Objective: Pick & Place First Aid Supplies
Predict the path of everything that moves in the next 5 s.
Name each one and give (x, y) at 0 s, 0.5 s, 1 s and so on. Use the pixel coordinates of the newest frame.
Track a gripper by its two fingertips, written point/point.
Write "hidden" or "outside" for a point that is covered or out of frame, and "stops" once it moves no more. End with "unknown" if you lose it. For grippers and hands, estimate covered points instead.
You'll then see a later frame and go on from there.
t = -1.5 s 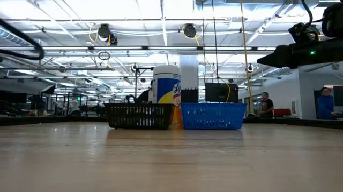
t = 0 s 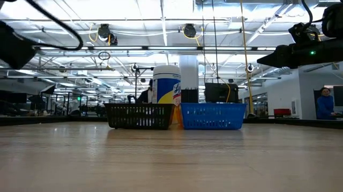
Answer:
white gauze packet: hidden hidden (98, 74) (122, 78) (137, 99) hidden hidden hidden hidden hidden hidden
robot's left gripper: outside outside (77, 77)/(77, 76) (125, 77)/(125, 77) (141, 103)/(141, 103) (135, 101)/(142, 99) (126, 88)/(144, 85) (75, 87)/(91, 82) outside outside outside

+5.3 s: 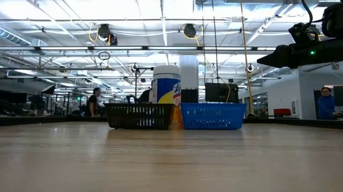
white gauze packet: hidden hidden hidden hidden (53, 78) (86, 85) (122, 99) hidden hidden hidden hidden
robot's left gripper: outside outside outside outside (44, 76)/(43, 76) (85, 88)/(85, 88) (130, 96)/(130, 96) (130, 105)/(131, 104) (128, 98)/(141, 95) (121, 77)/(137, 69) (81, 46)/(95, 27)

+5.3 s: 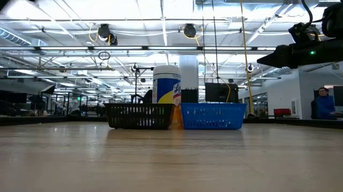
white gauze packet: hidden hidden hidden hidden hidden hidden hidden (66, 66) (107, 79) (131, 92) hidden
robot's left gripper: (5, 17)/outside outside outside outside outside outside outside (66, 69)/(65, 68) (106, 79)/(105, 79) (140, 95)/(140, 94) (146, 77)/(155, 69)

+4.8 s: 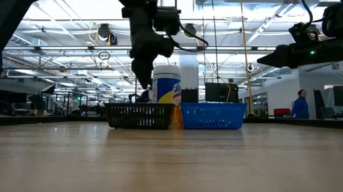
robot's left gripper: (145, 90)/(147, 85) (143, 62)/(152, 53) (123, 54)/(128, 49) (101, 64)/(104, 58) (92, 62)/(98, 57) (85, 62)/(93, 57) stops

